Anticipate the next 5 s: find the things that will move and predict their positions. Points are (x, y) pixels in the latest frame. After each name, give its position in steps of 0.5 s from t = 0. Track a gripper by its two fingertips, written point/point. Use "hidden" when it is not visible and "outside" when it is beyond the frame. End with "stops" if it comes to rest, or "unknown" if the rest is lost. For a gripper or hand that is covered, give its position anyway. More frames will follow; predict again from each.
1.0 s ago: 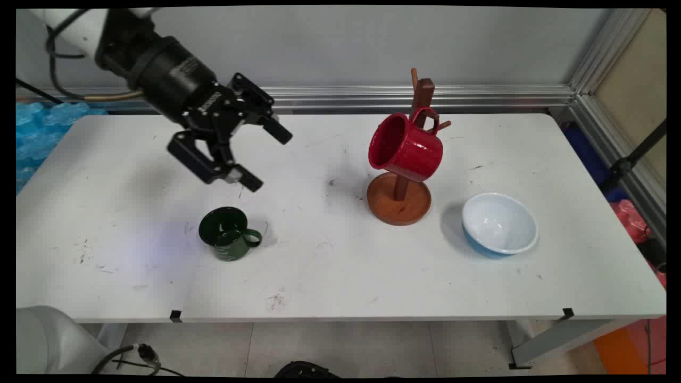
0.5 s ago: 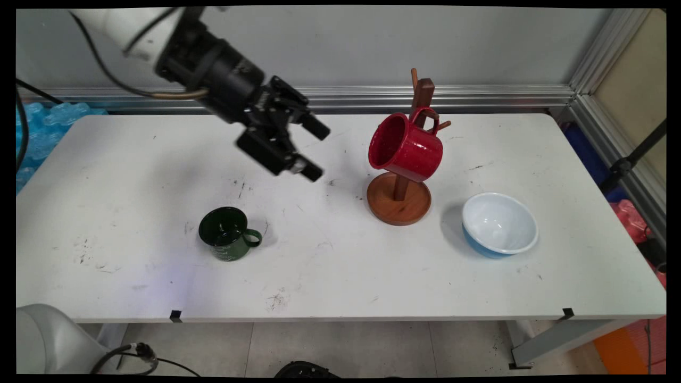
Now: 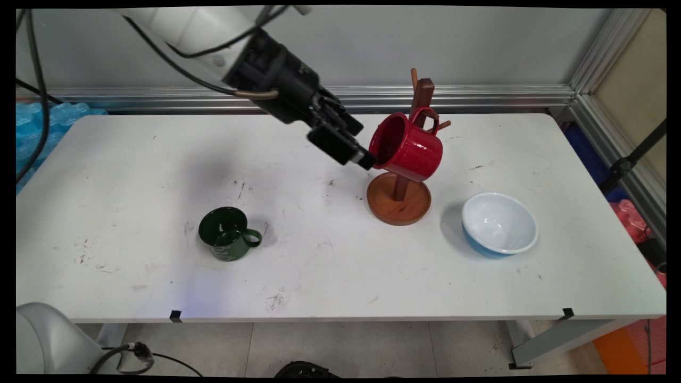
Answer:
red mug: (406, 146) (406, 146) (406, 146) (406, 146) (405, 144) (408, 140) (410, 145) (411, 150) (348, 146) (288, 130) (273, 138)
black gripper: (371, 165)/(360, 130) (399, 168)/(386, 141) (418, 170)/(403, 144) (418, 166)/(408, 151) (412, 161)/(409, 156) (416, 158)/(413, 153) (418, 164)/(415, 159) (419, 171)/(417, 165) (351, 166)/(351, 160) (287, 149)/(289, 144) (269, 157)/(271, 151)

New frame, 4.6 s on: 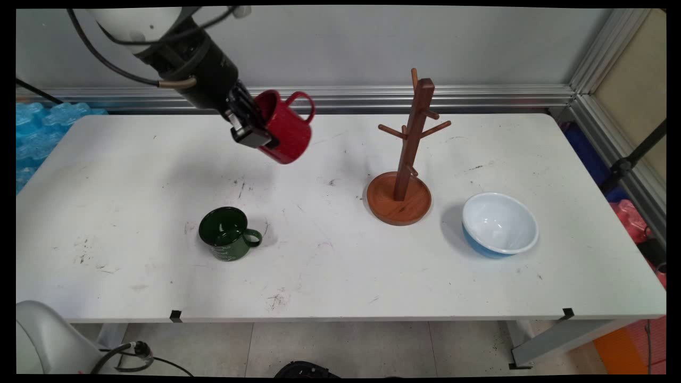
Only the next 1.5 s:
red mug: (277, 127) (273, 141) (269, 156) (265, 169)
black gripper: (275, 146)/(277, 140) (268, 160)/(270, 154) (261, 173)/(263, 167) (255, 186)/(256, 180)

